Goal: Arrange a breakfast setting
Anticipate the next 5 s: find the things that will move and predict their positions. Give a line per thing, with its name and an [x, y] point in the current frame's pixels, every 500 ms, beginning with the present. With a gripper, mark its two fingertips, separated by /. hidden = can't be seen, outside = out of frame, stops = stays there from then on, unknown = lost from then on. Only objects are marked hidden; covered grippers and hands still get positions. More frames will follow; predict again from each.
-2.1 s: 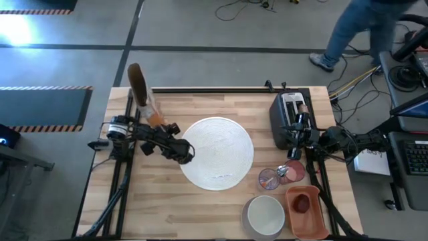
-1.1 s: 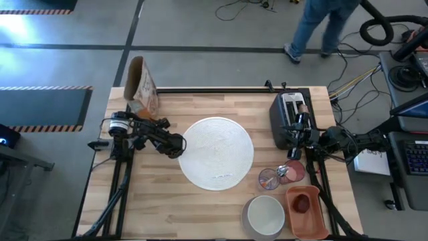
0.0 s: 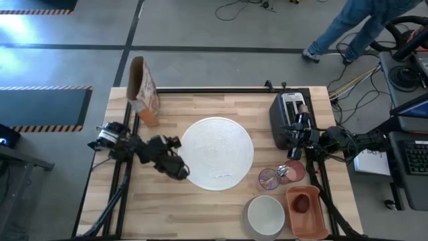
robot's left gripper: [153, 140]/[163, 136] [183, 143]/[192, 145] [190, 146]/[198, 149] [194, 150]/[201, 154] [194, 164]/[201, 170] [193, 169]/[198, 176] [189, 168]/[194, 175] [183, 168]/[189, 174] [183, 168]/[189, 174] [180, 168]/[186, 175] [179, 171]/[185, 177]
robot's right gripper: [272, 136]/[273, 131] [272, 136]/[273, 131] [272, 136]/[273, 131] [272, 136]/[273, 131] [272, 136]/[273, 131] [272, 136]/[273, 131] [272, 136]/[273, 131] [273, 135]/[274, 130] [275, 133]/[276, 128] [273, 134]/[274, 130] [274, 147]/[274, 143]

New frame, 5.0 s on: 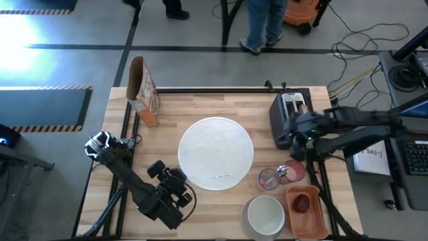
clear cup with spoon: [269, 179] [269, 179] [269, 179] [269, 179] [269, 179] [268, 184] [257, 166] [241, 131] [238, 108] [237, 105] [236, 102]
robot's right gripper: [274, 147]/[274, 143] [269, 160]/[269, 155] [269, 171]/[269, 167] [267, 173]/[266, 169] [267, 176]/[266, 172] [268, 176]/[268, 176] [255, 157]/[255, 157] [244, 123]/[244, 123] [242, 101]/[242, 101] [238, 94]/[239, 94] [239, 92]/[239, 92]

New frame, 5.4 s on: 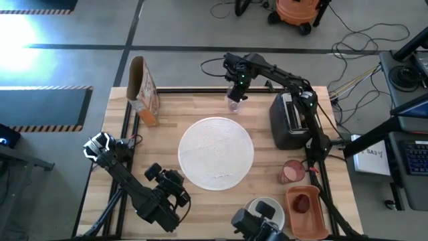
red translucent cup: [292, 172] [292, 172] [292, 172] [292, 172] [292, 172] [292, 172] [292, 172] [292, 172] [288, 173] [282, 175] [263, 165]
robot's right gripper: [238, 93]/[240, 90] [236, 84]/[238, 80] [240, 95]/[243, 92] [251, 140]/[253, 135] [283, 154]/[285, 149] [291, 157]/[292, 152] [291, 159]/[291, 154] [288, 165]/[288, 160] [286, 165]/[286, 163] [281, 166]/[281, 166] [266, 156]/[266, 156]

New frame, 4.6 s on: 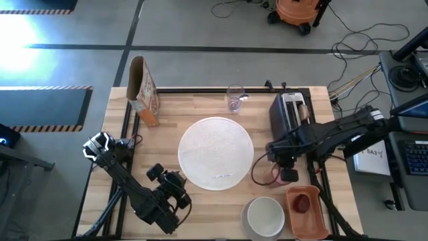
red translucent cup: [281, 175] [260, 162] [243, 147] [225, 125] [221, 111] [220, 108] [219, 104] [218, 102] [216, 100] stops
robot's right gripper: [279, 166]/[279, 166] [262, 154]/[262, 154] [244, 136]/[244, 136] [227, 116]/[227, 116] [222, 102]/[222, 102] [219, 97]/[220, 97] [221, 93]/[221, 93] [220, 94]/[221, 94] [219, 94]/[219, 91] [216, 88]/[217, 84] [225, 87]/[227, 84]

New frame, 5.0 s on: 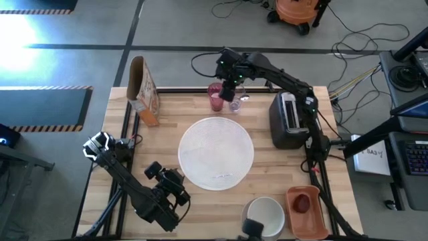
white bowl: [266, 216] [266, 216] [266, 216] [266, 216] [266, 216] [266, 216] [266, 216] [266, 217] [263, 213] [255, 203] [243, 179]
robot's right gripper: [225, 87]/[227, 84] [235, 122]/[236, 118] [265, 162]/[266, 159] [268, 186]/[268, 180] [269, 193]/[269, 187] [268, 195]/[268, 190] [266, 199]/[265, 193] [263, 203]/[263, 198] [263, 202]/[263, 202] [257, 198]/[257, 198] [238, 163]/[238, 163]

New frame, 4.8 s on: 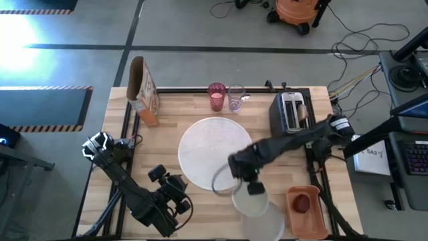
white bowl: [250, 197] [238, 164] [235, 155] stops
robot's right gripper: [244, 180]/[244, 180] [236, 149]/[236, 149] [237, 143]/[237, 143] [240, 143]/[240, 143] [243, 143]/[244, 139] [252, 160]/[253, 157] [263, 191]/[264, 187] [263, 199]/[263, 192] [262, 202]/[262, 197] [262, 202]/[262, 197] [262, 202]/[262, 201]

